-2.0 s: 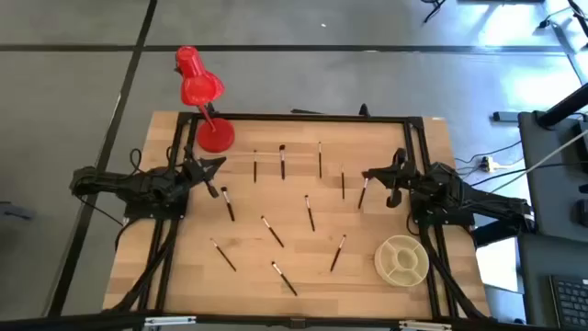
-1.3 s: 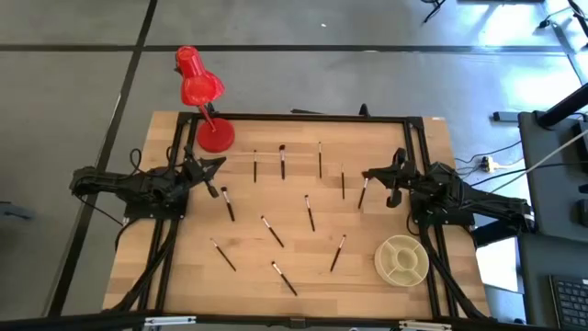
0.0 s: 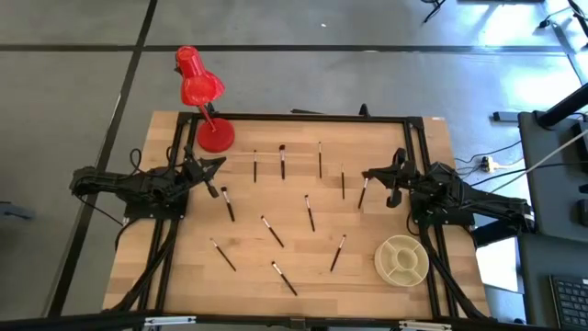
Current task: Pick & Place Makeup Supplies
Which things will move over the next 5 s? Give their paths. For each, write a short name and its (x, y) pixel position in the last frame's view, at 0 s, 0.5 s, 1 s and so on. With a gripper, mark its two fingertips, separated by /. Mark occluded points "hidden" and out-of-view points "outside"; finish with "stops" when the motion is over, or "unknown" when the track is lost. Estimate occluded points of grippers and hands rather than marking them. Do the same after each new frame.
robot's left gripper: (226, 158)/(226, 159) (226, 158)/(226, 158) (221, 149)/(221, 149) (215, 143)/(215, 143) (234, 150)/(234, 150) (247, 154)/(247, 154) (248, 165)/(249, 165) (247, 166)/(250, 169) (244, 161)/(249, 164) (243, 153)/(248, 156) (244, 146)/(249, 150)
robot's right gripper: (368, 172)/(368, 171) (368, 172)/(368, 171) (373, 158)/(373, 157) (369, 159)/(369, 159) (362, 171)/(362, 171) (368, 170)/(368, 170) (380, 175)/(386, 174) (368, 177)/(379, 177) (360, 176)/(368, 176) (355, 178)/(360, 178) (355, 182)/(356, 182)

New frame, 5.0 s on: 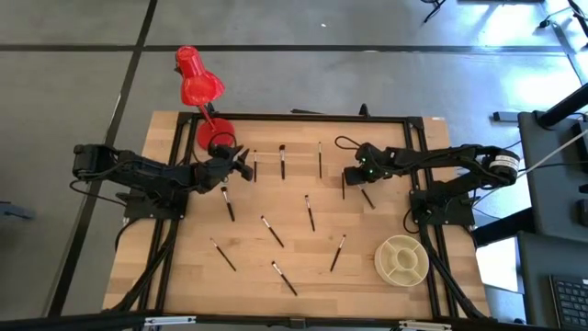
fan makeup brush: (364, 191) (366, 188) (372, 191) (363, 210) (379, 241) (390, 251) (388, 255) (392, 256) (397, 257) stops
robot's left gripper: (244, 146)/(249, 150) (245, 138)/(250, 141) (247, 137)/(252, 139) (257, 139)/(261, 142) (261, 139)/(265, 141) (263, 140)/(266, 143) (262, 141)/(266, 144) (262, 141)/(266, 144) (263, 142)/(267, 145) (263, 136)/(267, 139) (267, 133)/(271, 136)
robot's right gripper: (355, 182)/(356, 182) (359, 168)/(359, 168) (366, 177)/(366, 177) (354, 196)/(354, 196) (374, 233)/(374, 233) (385, 244)/(385, 244) (384, 251)/(385, 248) (388, 254)/(389, 249) (366, 187)/(371, 184) (344, 165)/(353, 163) (339, 166)/(345, 164)

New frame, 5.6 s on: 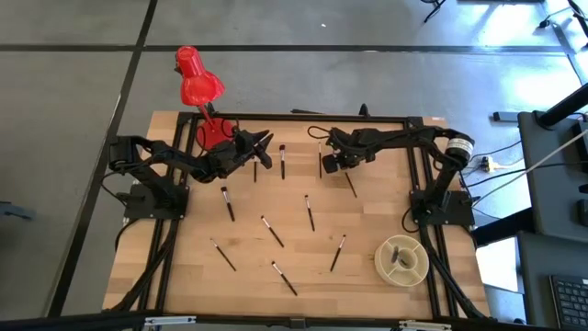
thin makeup brush: (349, 181) (355, 182) (371, 198) (390, 232) (396, 250) (397, 255) stops
robot's left gripper: (270, 132)/(273, 135) (269, 129)/(273, 132) (270, 131)/(273, 134) (270, 141)/(273, 144) (270, 146)/(274, 149) (271, 148)/(274, 151) (272, 147)/(275, 150) stops
robot's right gripper: (342, 165)/(342, 165) (344, 161)/(344, 161) (360, 171)/(360, 171) (381, 221)/(381, 221) (385, 247)/(385, 247) (389, 252)/(389, 247) (373, 196)/(375, 192) (357, 176)/(364, 171) (320, 170)/(328, 164) (315, 150)/(323, 147) (315, 141)/(321, 139)

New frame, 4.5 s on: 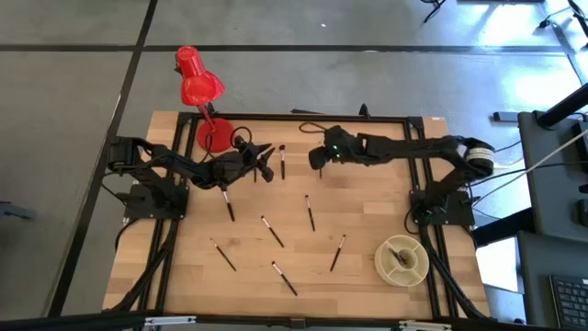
thin makeup brush: (320, 160) (320, 160) (320, 160) (323, 161) (336, 168) (358, 189) (383, 218) (397, 243) (397, 256) stops
robot's right gripper: (315, 150)/(323, 147) (315, 141)/(321, 139) (317, 142)/(321, 141) (318, 144)/(318, 143) (322, 142)/(322, 142) (352, 168)/(352, 168) (369, 205)/(369, 205) (387, 232)/(387, 232) (388, 247)/(388, 244) (384, 224)/(385, 220) (367, 181)/(369, 179)

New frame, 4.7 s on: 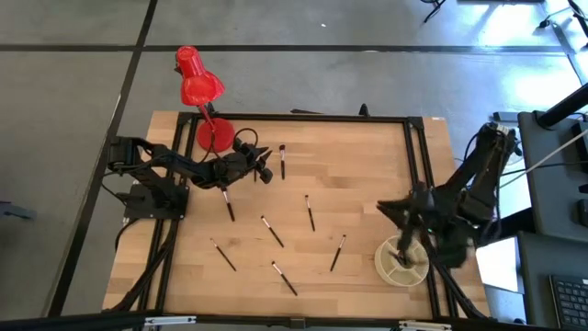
wide-tipped makeup brush: (282, 162) (282, 162) (282, 162) (282, 162) (281, 158) (300, 162) (322, 181) (329, 191) (328, 193) (340, 196) (360, 200)
robot's left gripper: (269, 149)/(272, 151) (285, 149)/(289, 152) (285, 139)/(293, 143) (279, 146)/(286, 148) (281, 145)/(281, 145) (304, 141)/(304, 141) (331, 171)/(331, 171) (333, 178)/(333, 178) (333, 179)/(334, 179) (333, 181)/(333, 181) (324, 190)/(325, 194)
robot's right gripper: (376, 205)/(377, 202) (365, 172)/(369, 169) (370, 171)/(380, 166) (371, 172)/(380, 167) (371, 172)/(380, 167) (365, 172)/(374, 167) (343, 192)/(345, 182) (337, 195)/(338, 183) (328, 190)/(329, 180) (325, 186)/(326, 183) (351, 193)/(352, 190)

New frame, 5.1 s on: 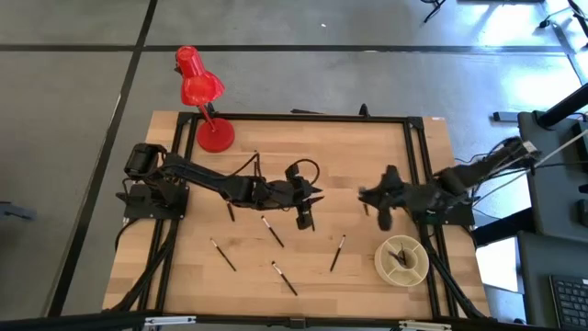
wide-tipped makeup brush: (364, 201) (394, 236) (397, 251) (403, 252) stops
small-tipped makeup brush: (310, 212) (310, 212) (310, 212) (310, 212) (310, 212) (310, 212) (310, 212) (312, 210) (316, 207) stops
robot's left gripper: (321, 191)/(323, 197) (315, 192)/(317, 199) (314, 189)/(316, 195) (314, 185)/(317, 192) (314, 194)/(315, 201) (305, 193)/(303, 197) (305, 195)/(302, 199) (308, 196)/(306, 198) (305, 196)/(305, 196) (311, 211)/(311, 211) (301, 203)/(301, 205)
robot's right gripper: (360, 199)/(360, 196) (391, 237)/(391, 233) (394, 250)/(394, 243) (387, 230)/(389, 221) (369, 201)/(374, 195) (369, 210)/(374, 204) (370, 212)/(374, 205) (370, 212)/(374, 205) (364, 213)/(368, 207) (342, 219)/(346, 212) (317, 191)/(323, 183)

